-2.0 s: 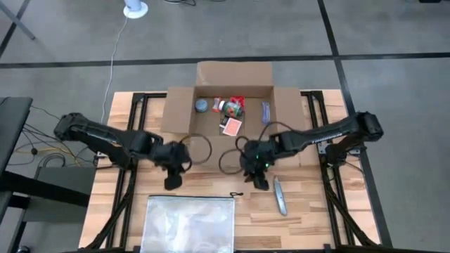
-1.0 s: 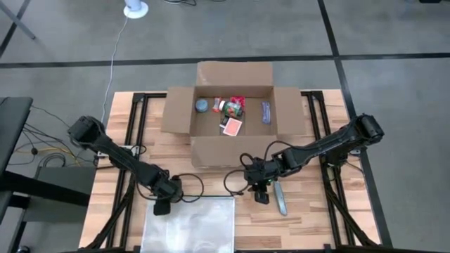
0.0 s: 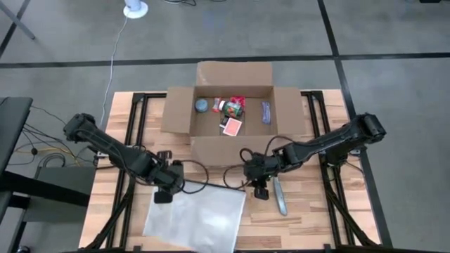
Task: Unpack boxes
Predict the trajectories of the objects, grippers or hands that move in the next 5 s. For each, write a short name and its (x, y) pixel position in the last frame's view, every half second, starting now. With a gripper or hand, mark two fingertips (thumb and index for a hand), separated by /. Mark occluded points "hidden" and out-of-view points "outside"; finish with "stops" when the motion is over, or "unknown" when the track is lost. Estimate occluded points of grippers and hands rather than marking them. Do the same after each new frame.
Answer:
translucent zipper pouch: (195, 214) (216, 176) (215, 178) (223, 179) (222, 180) (221, 180) (221, 181) (222, 181) (227, 178) (233, 176) (237, 175)
left gripper: (173, 183)/(174, 180) (186, 156)/(186, 153) (195, 152)/(194, 149) (196, 151)/(195, 148) (196, 151)/(195, 148) (196, 151)/(195, 148) (197, 151)/(196, 149) (200, 152)/(199, 149) (207, 150)/(207, 147) (218, 145)/(219, 140) (233, 149)/(235, 141)
right gripper: (247, 186)/(246, 179) (236, 154)/(237, 145) (236, 156)/(236, 148) (234, 152)/(236, 145) (235, 158)/(236, 150) (237, 159)/(238, 152) (239, 164)/(239, 157) (242, 168)/(241, 163) (247, 162)/(247, 159) (249, 155)/(249, 152) (250, 151)/(249, 149)

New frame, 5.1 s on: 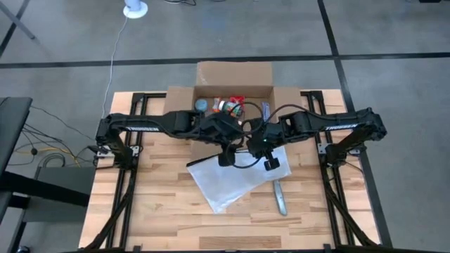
translucent zipper pouch: (238, 174) (238, 173) (240, 173) (240, 172) (241, 168) (241, 166) (240, 168) (240, 171) (242, 171) (228, 158) (220, 159)
left gripper: (237, 151)/(238, 143) (240, 150)/(242, 143) (240, 148)/(240, 145) (234, 147)/(235, 145) (234, 145)/(234, 143) (230, 144)/(231, 142) (221, 144)/(221, 142) (213, 146)/(214, 143) (211, 151)/(212, 142) (203, 153)/(202, 140) (196, 147)/(195, 137)
right gripper: (250, 151)/(249, 148) (249, 150)/(248, 147) (249, 150)/(248, 147) (250, 150)/(249, 147) (251, 153)/(251, 150) (253, 155)/(252, 152) (253, 154)/(253, 151) (255, 153)/(254, 150) (255, 153)/(255, 150) (245, 144)/(245, 141) (234, 142)/(234, 139)

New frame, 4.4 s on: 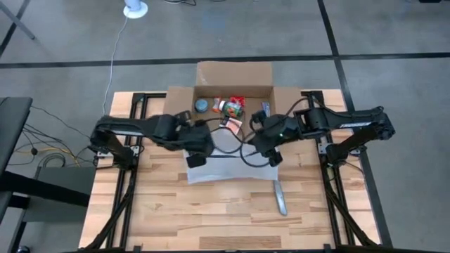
translucent zipper pouch: (229, 157) (221, 158) (214, 160) (217, 164) (216, 164) (217, 164) (217, 163) (218, 162) (221, 155) stops
left gripper: (205, 154)/(203, 141) (198, 148)/(197, 137) (191, 142)/(190, 134) (193, 141)/(193, 138) (193, 142)/(193, 139) (196, 146)/(196, 143) (199, 150)/(199, 147) (202, 154)/(202, 150) (211, 140)/(210, 130) (219, 143)/(219, 133) (219, 140)/(219, 133)
right gripper: (247, 144)/(247, 141) (237, 143)/(236, 139) (226, 141)/(226, 138) (224, 141)/(224, 134) (221, 149)/(221, 137) (223, 148)/(222, 138) (225, 147)/(224, 140) (226, 145)/(226, 141) (225, 135)/(225, 132) stops

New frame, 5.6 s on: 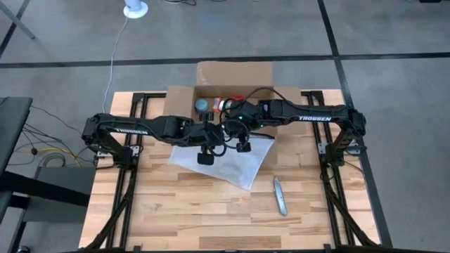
translucent zipper pouch: (222, 155) (222, 162) (211, 160) (197, 166) (184, 173) (176, 176) stops
green bottle with white cap: (231, 108) (231, 108) (231, 108) (230, 109) (230, 109) (229, 110) (227, 111) (225, 112) stops
left gripper: (220, 140)/(220, 137) (199, 170)/(200, 167) (184, 166)/(185, 163) (177, 166)/(178, 163) (171, 166)/(172, 163) stops
right gripper: (226, 134)/(226, 131) (226, 126)/(226, 124) (226, 131)/(226, 123) (227, 125)/(227, 115) (227, 118)/(229, 107) (228, 115)/(230, 103) (228, 117)/(229, 105) (226, 117)/(228, 106) (225, 118)/(228, 106) (225, 117)/(228, 106) (227, 111)/(230, 101)

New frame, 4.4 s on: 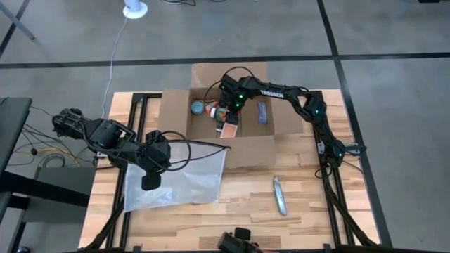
green bottle with white cap: (221, 115) (222, 115) (223, 115) (223, 115) (223, 115) (222, 115) (226, 106) (206, 129) (197, 146) (193, 160) (186, 178)
right gripper: (224, 118)/(227, 107) (227, 112)/(229, 102) (229, 107)/(231, 96) (229, 109)/(231, 98) (224, 115)/(225, 103) (222, 121)/(224, 108) (226, 113)/(227, 100) (209, 136)/(209, 123) (201, 152)/(201, 139) (203, 153)/(202, 139) (217, 128)/(217, 115)
hand on the right: outside outside (238, 252)/(254, 242) (240, 250)/(254, 234) (226, 247)/(247, 238) (219, 247)/(246, 242) outside outside outside outside outside

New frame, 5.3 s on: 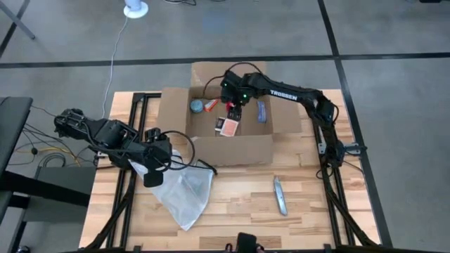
red deck of cards: (229, 128) (229, 127) (229, 126) (231, 120) (231, 118) (231, 119) (232, 119) stops
right gripper: (226, 114)/(226, 100) (224, 122)/(226, 108) (222, 129)/(225, 115) (228, 120)/(230, 108) (228, 117)/(233, 106) (233, 114)/(240, 104) (249, 112)/(256, 104) (258, 113)/(268, 109) (260, 113)/(268, 109) (260, 110)/(266, 107) (259, 109)/(264, 105)
hand on the right: (229, 247)/(258, 248) outside outside (246, 251)/(262, 240) outside outside (272, 252)/(288, 243) (276, 252)/(291, 243) (275, 252)/(288, 246) (276, 252)/(290, 247) outside

